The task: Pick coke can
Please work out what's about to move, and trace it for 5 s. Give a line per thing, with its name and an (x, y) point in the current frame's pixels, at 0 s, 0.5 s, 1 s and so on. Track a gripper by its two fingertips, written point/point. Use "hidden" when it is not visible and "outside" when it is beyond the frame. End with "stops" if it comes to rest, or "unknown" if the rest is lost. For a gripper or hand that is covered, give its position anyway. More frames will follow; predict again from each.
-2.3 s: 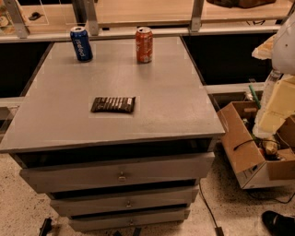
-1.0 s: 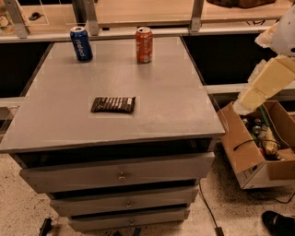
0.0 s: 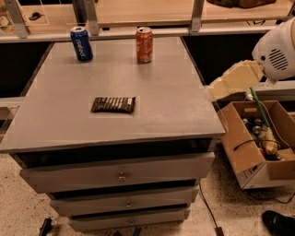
robot gripper: (206, 94)/(261, 45) (200, 83)/(258, 41) (194, 72)/(253, 38) (186, 67)/(242, 35) (182, 60)/(233, 31) (181, 53)/(226, 25) (178, 50)/(222, 23) (172, 51)/(215, 25) (160, 55)/(201, 30) (147, 58)/(187, 35) (137, 60)/(178, 39)

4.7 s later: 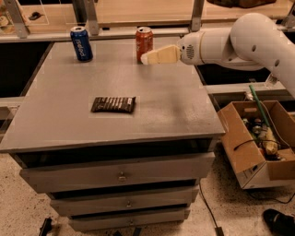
robot gripper: (143, 59)/(183, 37) (136, 60)/(176, 39) (134, 60)/(173, 39) (134, 59)/(171, 39) (134, 58)/(169, 37) (132, 55)/(166, 35) (130, 53)/(161, 34) (128, 54)/(157, 34) (128, 55)/(156, 35) (129, 53)/(154, 35) (131, 51)/(148, 37)

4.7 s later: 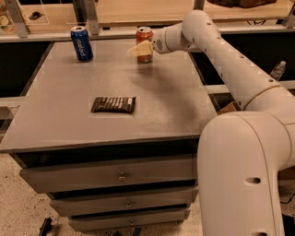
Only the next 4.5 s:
red coke can: (144, 45) (142, 45) (140, 44) (140, 41) (141, 34) (145, 28) (148, 23) (152, 18) (153, 16) (155, 14)
robot gripper: (129, 53)/(153, 35) (131, 50)/(145, 39) (132, 49)/(142, 39) (131, 46)/(142, 36) (132, 39)/(143, 29) (136, 34)/(146, 24) (139, 28)/(150, 18) (142, 24)/(153, 14) (144, 22)/(155, 12) (145, 20)/(156, 10)

